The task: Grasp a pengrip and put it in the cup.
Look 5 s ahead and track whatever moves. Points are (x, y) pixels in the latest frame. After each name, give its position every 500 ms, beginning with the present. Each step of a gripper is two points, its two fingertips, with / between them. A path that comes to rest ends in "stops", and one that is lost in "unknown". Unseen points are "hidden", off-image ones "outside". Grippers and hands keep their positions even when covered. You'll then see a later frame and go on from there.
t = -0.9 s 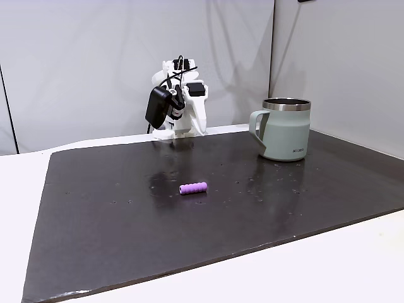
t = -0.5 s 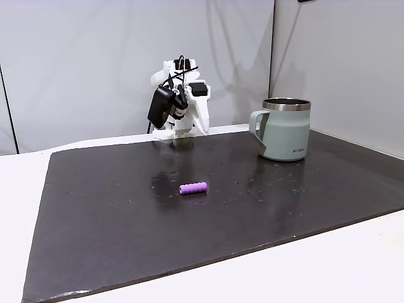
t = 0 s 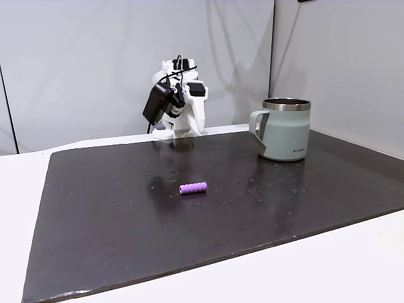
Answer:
white robot gripper: (201, 133)/(200, 135) (171, 116)/(170, 117) (167, 117)/(166, 118) (158, 126)/(157, 127) (174, 141)/(172, 142) (189, 156)/(187, 157) (190, 167)/(188, 167) (192, 165)/(190, 164) (193, 166)/(190, 161) (194, 179)/(191, 171) (198, 190)/(195, 182)

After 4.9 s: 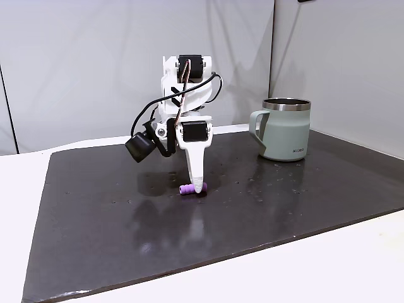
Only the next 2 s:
purple pen grip: (193, 188) (193, 180) (248, 126) (291, 83) (291, 84)
white robot gripper: (198, 192)/(194, 183) (197, 181)/(195, 178) (252, 126)/(247, 125) (296, 82)/(288, 82) (296, 81)/(287, 83)

